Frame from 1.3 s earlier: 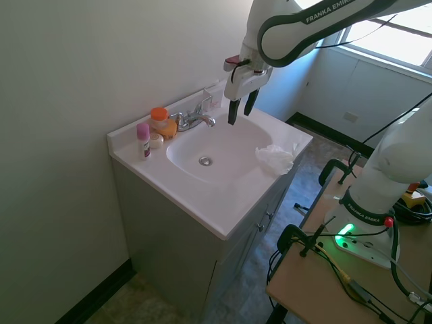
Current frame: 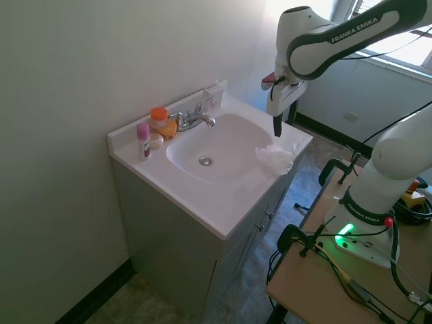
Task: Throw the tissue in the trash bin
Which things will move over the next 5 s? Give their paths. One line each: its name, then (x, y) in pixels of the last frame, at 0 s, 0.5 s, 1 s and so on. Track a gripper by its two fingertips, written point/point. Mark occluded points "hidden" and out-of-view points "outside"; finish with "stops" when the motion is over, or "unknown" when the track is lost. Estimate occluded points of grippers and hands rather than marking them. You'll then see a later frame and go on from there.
crumpled white tissue: (275, 159) (275, 159) (275, 159) (275, 159) (274, 158) (271, 148) (270, 115) (279, 93) (277, 97) (274, 110) hidden
robot gripper: (277, 136)/(291, 125) (278, 154)/(290, 141) (279, 159)/(290, 146) (281, 159)/(289, 150) (282, 156)/(287, 152) (281, 143)/(284, 140) (279, 109)/(282, 106) (285, 88)/(288, 86) (282, 92)/(285, 91) (275, 105)/(279, 105) (272, 108)/(278, 108)

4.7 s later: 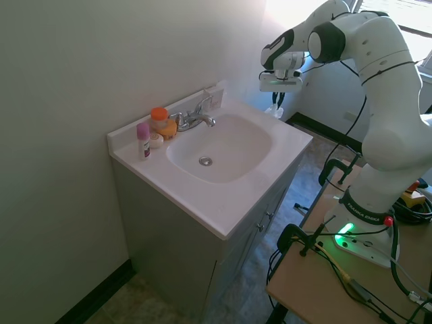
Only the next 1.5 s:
robot gripper: (274, 107)/(278, 108) (270, 108)/(278, 108) (271, 81)/(286, 81) (273, 62)/(291, 62)

